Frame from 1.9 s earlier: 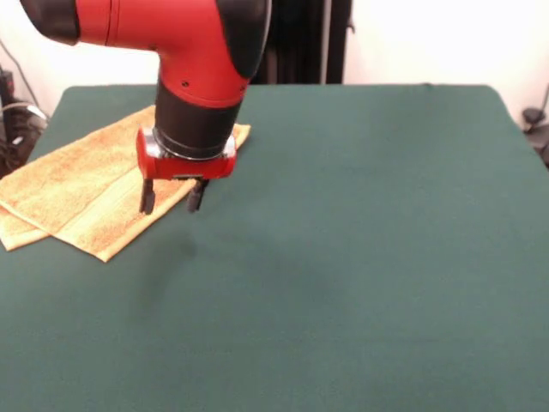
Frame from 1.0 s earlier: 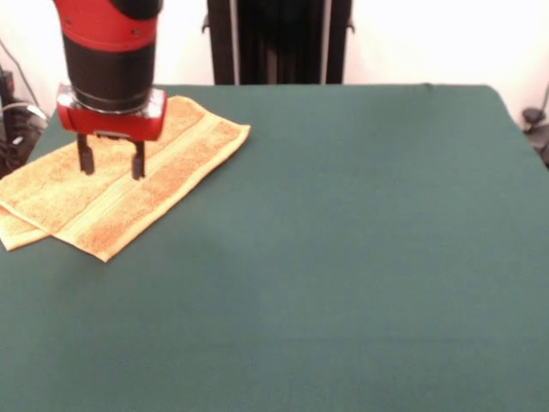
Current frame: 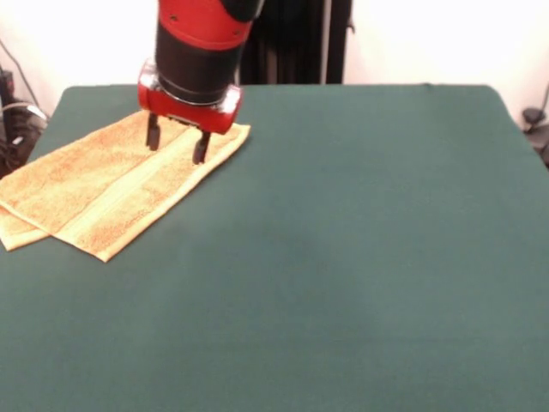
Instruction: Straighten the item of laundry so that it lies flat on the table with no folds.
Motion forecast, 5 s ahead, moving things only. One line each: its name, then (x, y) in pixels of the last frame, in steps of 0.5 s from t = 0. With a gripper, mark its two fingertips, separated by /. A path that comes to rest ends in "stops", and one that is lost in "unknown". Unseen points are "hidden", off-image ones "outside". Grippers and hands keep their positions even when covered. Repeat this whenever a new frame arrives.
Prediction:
gripper: (194, 160)/(161, 150) (209, 165)/(179, 152) (223, 184)/(198, 169) (222, 185)/(200, 167) (222, 185)/(200, 166) (217, 186)/(196, 166) (201, 183)/(180, 163) (179, 184)/(158, 163) (170, 185)/(149, 164) (154, 185)/(154, 185) (156, 185)/(156, 185)

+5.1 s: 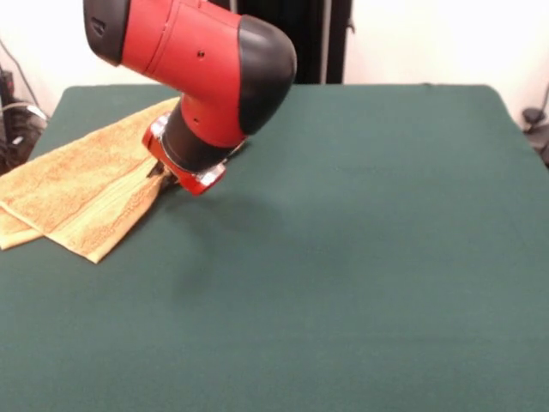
orange towel: (113, 174) (119, 175) (125, 177) (131, 178) (138, 181) (150, 185) (176, 191) (220, 202) (249, 209) stops
gripper: (156, 185)/(156, 185) (168, 186)/(168, 186) (174, 187)/(174, 187) (182, 189)/(182, 189) (191, 190)/(191, 190) (210, 193)/(210, 193) (249, 200)/(249, 200) (317, 202)/(317, 202) (361, 214)/(357, 209) (388, 229)/(369, 205) (384, 230)/(365, 206)

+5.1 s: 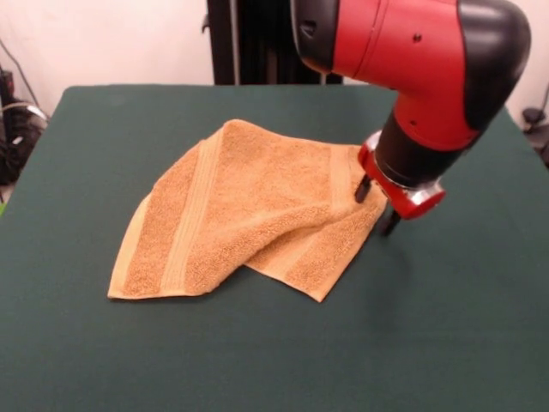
gripper: (377, 228)/(359, 204) (347, 218)/(329, 192) (283, 192)/(266, 165) (229, 156)/(214, 128) (219, 155)/(206, 129) (224, 173)/(211, 148) (242, 177)/(229, 153) (256, 181)/(241, 157) (242, 196)/(227, 173) (232, 206)/(216, 184) (209, 179)/(198, 161)

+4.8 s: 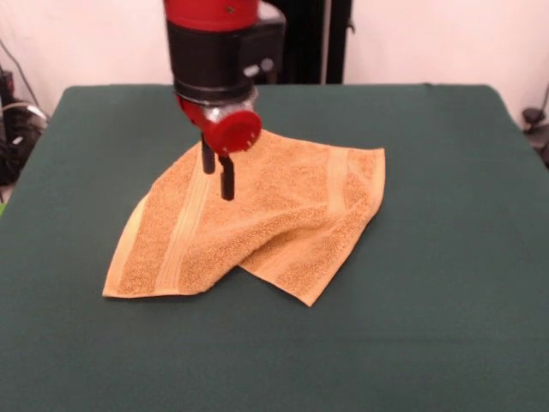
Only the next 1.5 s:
gripper: (226, 194)/(212, 174) (159, 150)/(154, 135) (98, 139)/(98, 130) (147, 165)/(143, 160)

